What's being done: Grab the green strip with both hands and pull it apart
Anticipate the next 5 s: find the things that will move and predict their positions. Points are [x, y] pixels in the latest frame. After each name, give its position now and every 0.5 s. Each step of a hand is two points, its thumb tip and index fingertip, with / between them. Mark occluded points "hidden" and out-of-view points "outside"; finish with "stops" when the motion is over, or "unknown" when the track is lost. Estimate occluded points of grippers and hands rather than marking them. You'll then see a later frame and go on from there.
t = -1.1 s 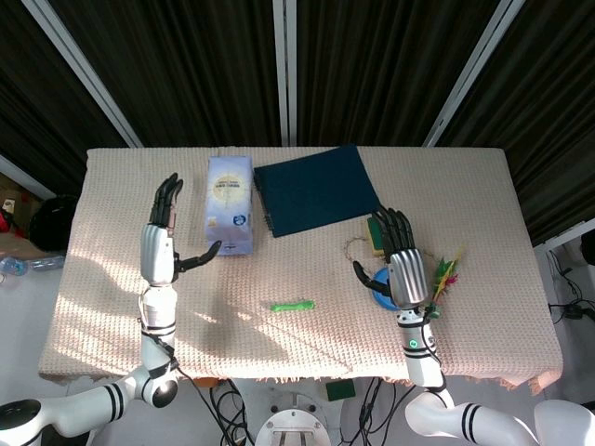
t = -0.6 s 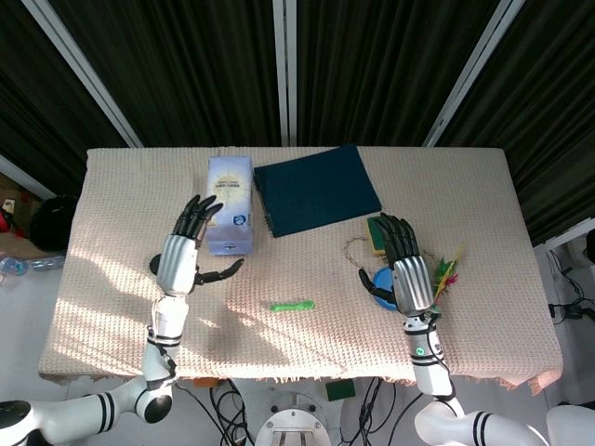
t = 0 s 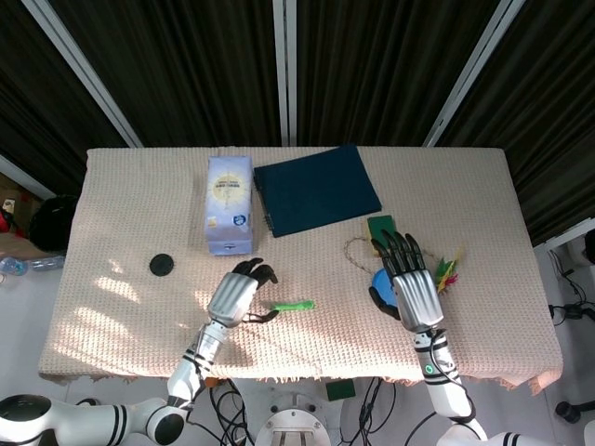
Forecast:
left robot hand: [278, 311]/[276, 282] [282, 315]/[279, 293] [280, 315]/[279, 297] stops
right robot hand: [370, 288]/[372, 239] [367, 294]/[365, 248] [361, 295]/[358, 249] [360, 295]/[358, 249] [360, 295]/[358, 250] [356, 302]/[351, 269] [337, 308]/[331, 291] [323, 310]/[319, 295] [314, 310]/[310, 297] [309, 309]/[306, 298] [308, 309]/[304, 298]

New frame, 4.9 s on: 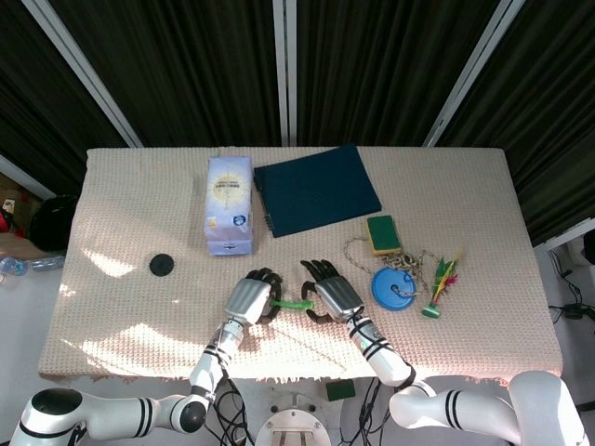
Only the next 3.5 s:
green strip: [292, 304] [292, 304] [292, 304] [290, 301] [288, 293] [287, 282] [280, 274] [253, 271]
left robot hand: [278, 307]/[279, 299] [278, 306]/[278, 299] [278, 306]/[278, 299] [277, 304]/[277, 298] [275, 297]/[275, 290] [272, 285]/[272, 277] [264, 277]/[263, 270] [245, 272]/[244, 265]
right robot hand: [308, 309]/[304, 298] [308, 309]/[306, 299] [307, 308]/[305, 299] [305, 305]/[304, 297] [303, 295]/[302, 287] [302, 285]/[302, 278] [311, 275]/[311, 269] [329, 265]/[330, 257]

